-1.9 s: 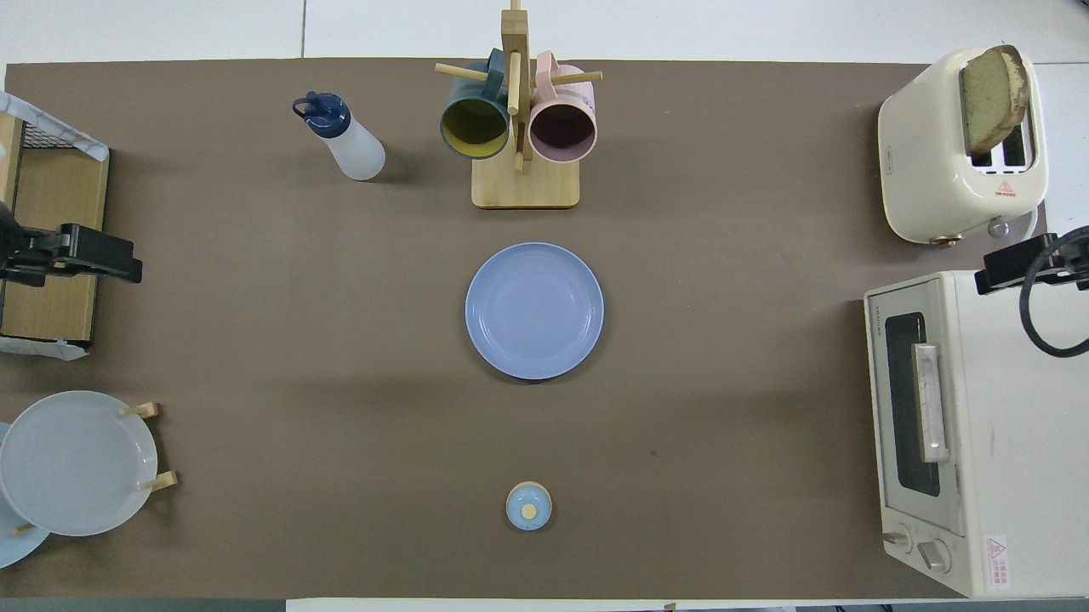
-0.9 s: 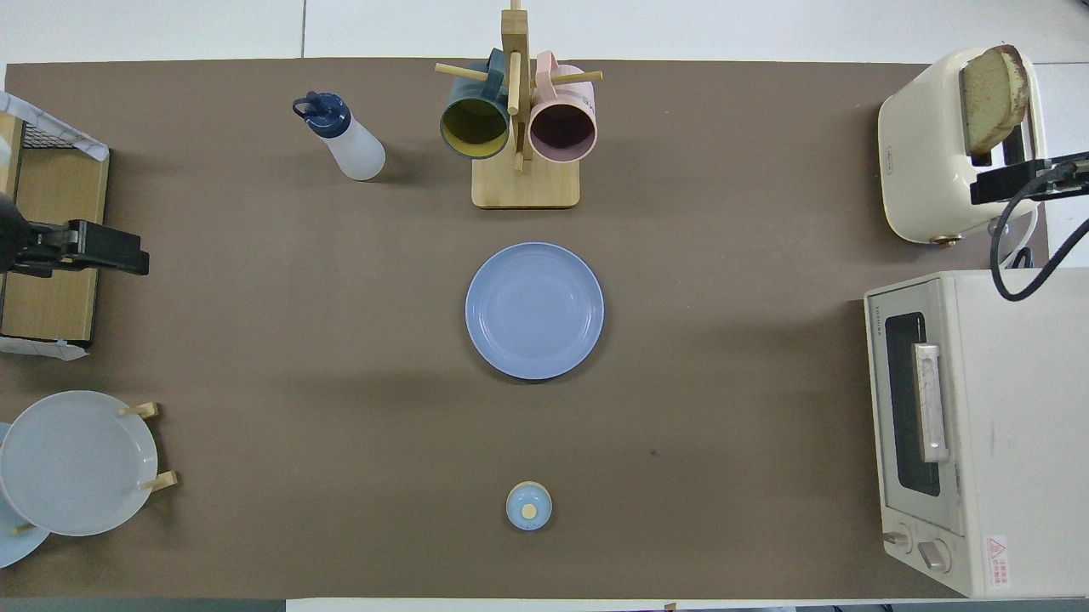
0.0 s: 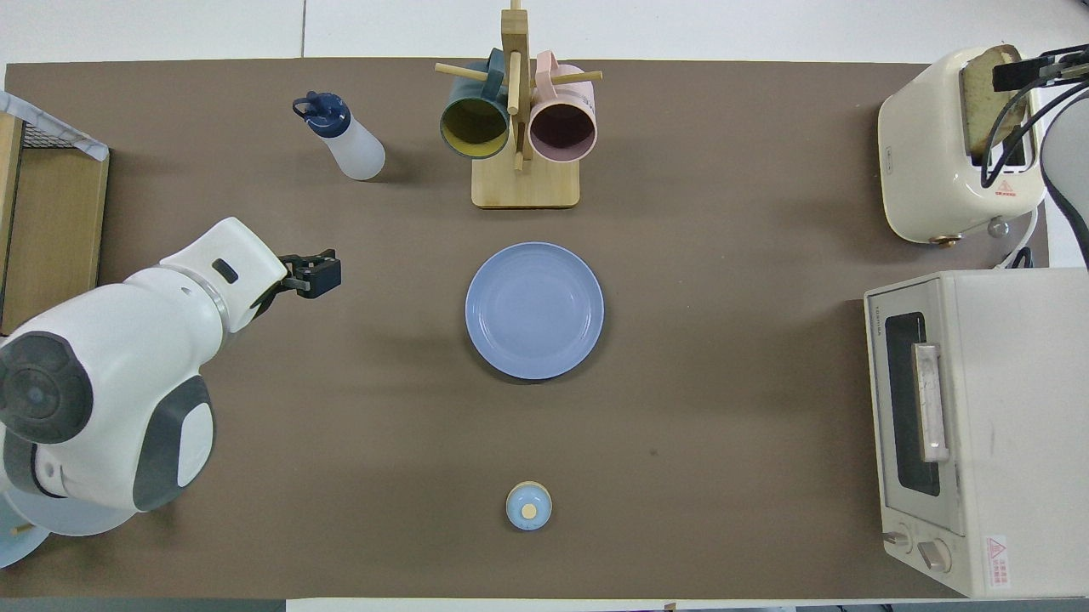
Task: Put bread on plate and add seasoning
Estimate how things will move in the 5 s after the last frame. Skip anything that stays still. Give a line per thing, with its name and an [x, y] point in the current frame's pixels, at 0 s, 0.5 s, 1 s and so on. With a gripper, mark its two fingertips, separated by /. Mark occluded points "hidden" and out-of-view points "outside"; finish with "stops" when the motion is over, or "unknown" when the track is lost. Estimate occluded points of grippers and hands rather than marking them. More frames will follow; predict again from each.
slice of bread: [990, 105] [990, 105] [987, 105] [1000, 107] [886, 159] [745, 222] [604, 285] [530, 303] [524, 306] [515, 322] [526, 324]
seasoning bottle with blue cap: [344, 138] [344, 138] [344, 138] [344, 138] [344, 138] [344, 138] [344, 138] [344, 138] [344, 138] [328, 130] [320, 114]
robot's left gripper: [326, 253]/[254, 246] [362, 238]/[297, 229] [384, 226]/[326, 222] [394, 192]/[335, 191] [380, 159]/[320, 159] [384, 145]/[324, 145] [384, 140]/[324, 141] [382, 140]/[322, 143] [378, 138]/[326, 141] [352, 126]/[318, 129] [342, 109]/[310, 107]
robot's right gripper: [1082, 55]/[997, 73] [1033, 72]/[953, 87] [999, 91]/[964, 99] [1008, 98]/[999, 101] [1042, 130]/[1034, 133] [764, 231]/[757, 233] [613, 283]/[607, 284] [532, 297]/[525, 297] [526, 303]/[520, 304] [517, 321]/[511, 322] [538, 322]/[532, 323]

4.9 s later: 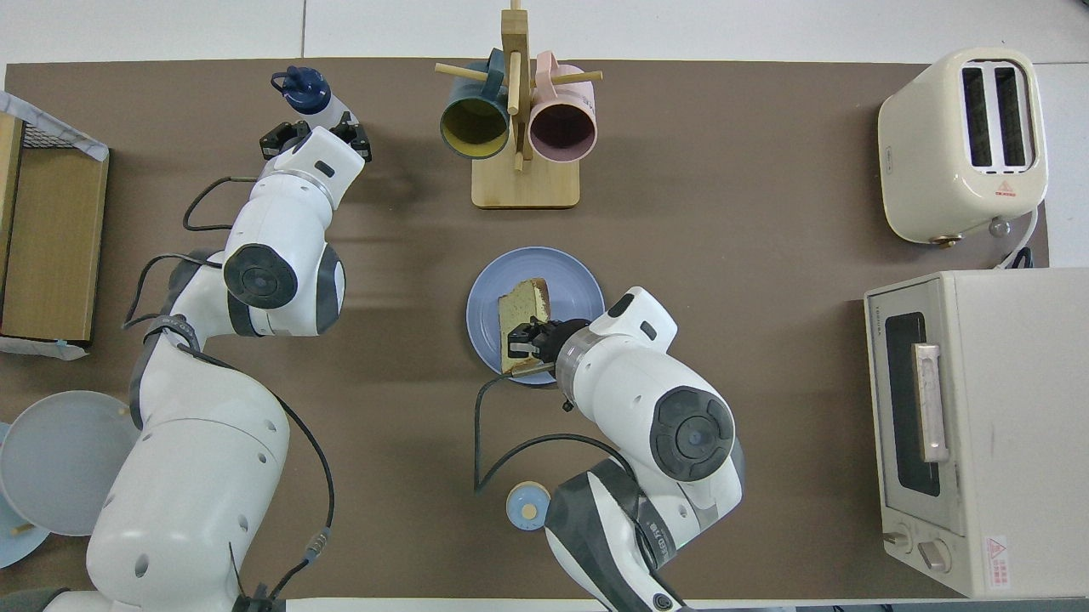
slice of bread: [524, 325] [533, 322] [546, 319] stops
seasoning bottle with blue cap: [323, 116] [305, 106] [277, 154] [283, 247] [319, 323] [344, 362] stops
robot's left gripper: [344, 113]/[313, 112] [323, 111]/[290, 101] [287, 185]/[261, 159] [280, 281]/[268, 248] [316, 368]/[311, 332] [337, 396]/[333, 359] [331, 400]/[327, 362] stops
robot's right gripper: [534, 323]/[529, 323] [555, 318]/[534, 319] [585, 307]/[522, 309] [624, 272]/[556, 273] [769, 252]/[693, 256] [970, 278]/[877, 288] [990, 268]/[897, 276] [1000, 266]/[906, 272] [1027, 265]/[932, 267] stops

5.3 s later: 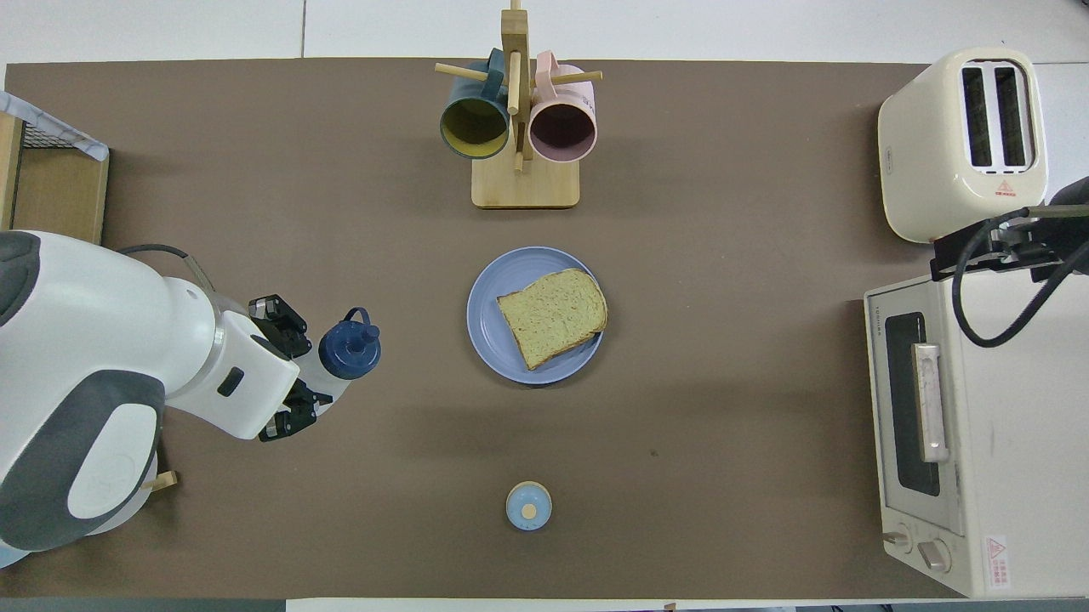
seasoning bottle with blue cap: [334, 362] [334, 362] [334, 362] [339, 364] [370, 376] [378, 377] [378, 377] [378, 377] [378, 375] stops
robot's left gripper: [321, 396]/[317, 358] [321, 395]/[317, 357] [322, 394]/[317, 356] [324, 394]/[319, 357] [354, 408]/[349, 369] [360, 411]/[356, 372] stops
robot's right gripper: [1030, 269]/[937, 269] [1006, 271]/[916, 271] [819, 293]/[747, 295] [640, 316]/[554, 322] [457, 381]/[387, 382] [442, 367]/[404, 366] [437, 358]/[405, 357] [437, 360]/[412, 360] [428, 359]/[422, 358] [442, 329]/[438, 327] [556, 278]/[508, 264]

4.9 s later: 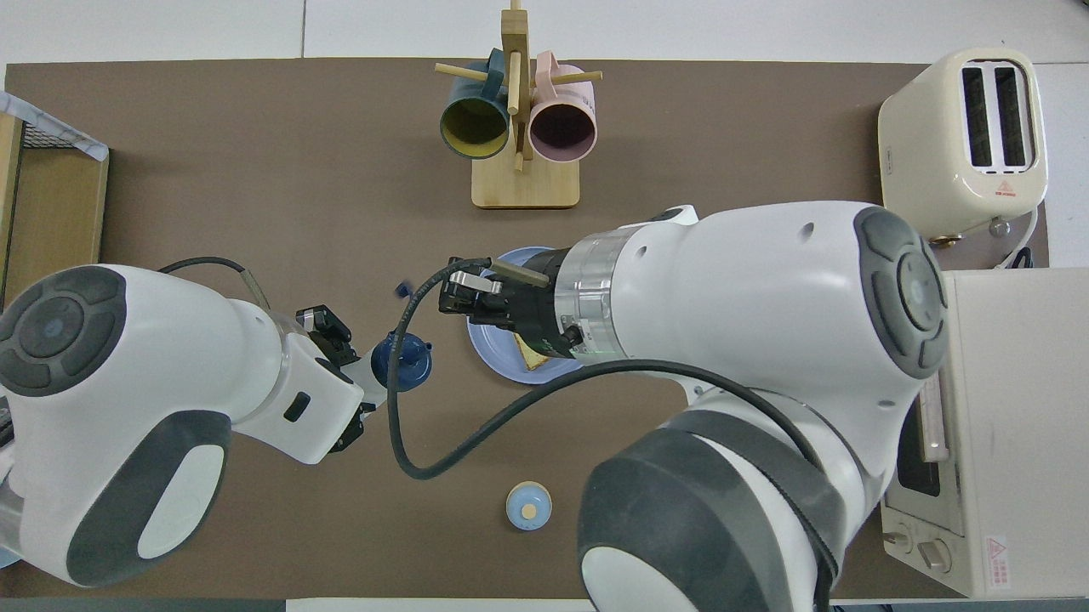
seasoning bottle with blue cap: [383, 371] [373, 356] [408, 342] [441, 333] [448, 323] [433, 314] [423, 310] [424, 296] [411, 270] [414, 266] [434, 278]
robot's left gripper: [365, 404]/[359, 365] [354, 383]/[347, 344] [373, 366]/[366, 328] [410, 346]/[405, 310] [423, 341]/[422, 308] [399, 327]/[400, 293] [391, 316]/[396, 283] [417, 320]/[426, 287] [369, 265]/[378, 232] [401, 274]/[413, 243] [400, 279]/[412, 248]
robot's right gripper: [514, 296]/[475, 284] [871, 225]/[797, 212] [1028, 253]/[934, 254] [1061, 266]/[965, 269] stops

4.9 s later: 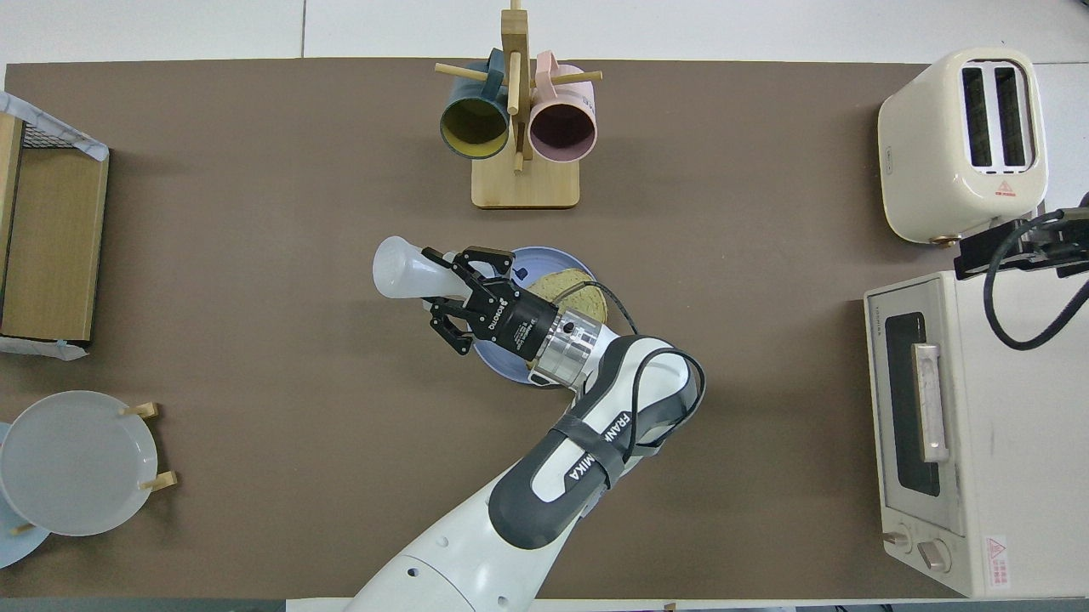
seasoning bottle with blue cap: [437, 280] [421, 271] [463, 298] [424, 273] [401, 253] [397, 198] [353, 147] [335, 130] [334, 136] [338, 141] [337, 148]
robot's left gripper: [408, 282]/[421, 251] [390, 271]/[402, 241] [436, 300]/[451, 271] [390, 274]/[402, 243] [368, 264]/[369, 230] [368, 240]/[349, 211] [353, 189]/[323, 168] [355, 147]/[322, 142] [360, 145]/[331, 144] [354, 145]/[325, 142] [360, 153]/[332, 149]

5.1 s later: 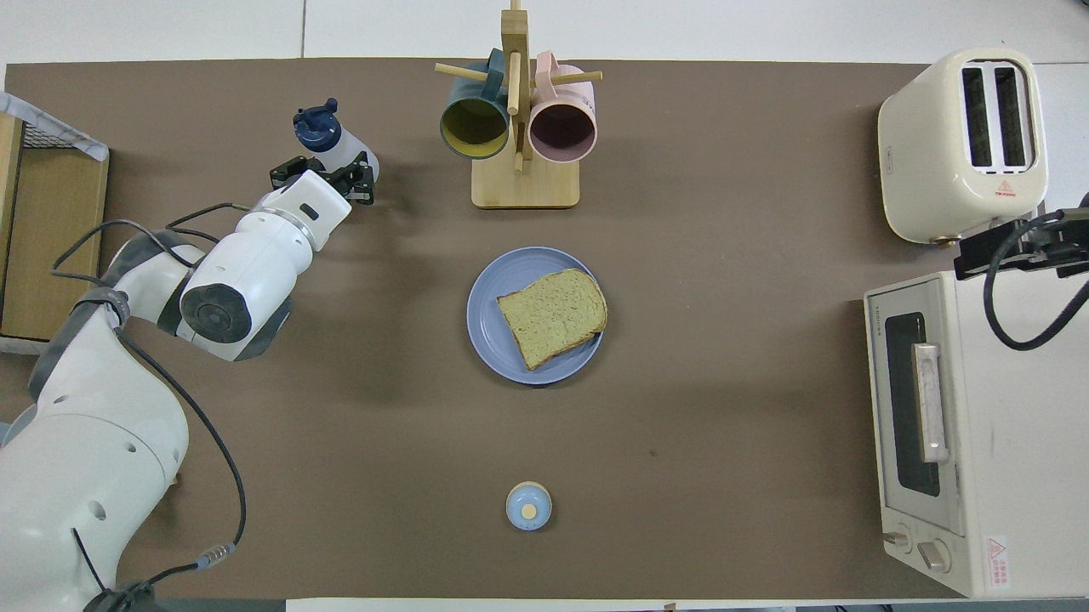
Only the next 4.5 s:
robot's left gripper: [360, 153]/[332, 149] [367, 157]/[317, 150] [364, 162]/[306, 154] [346, 191]/[285, 184] [381, 231]/[313, 219] [364, 230]/[284, 224] [226, 223]/[134, 206] [136, 238]/[42, 222] [101, 250]/[6, 241] [83, 298]/outside

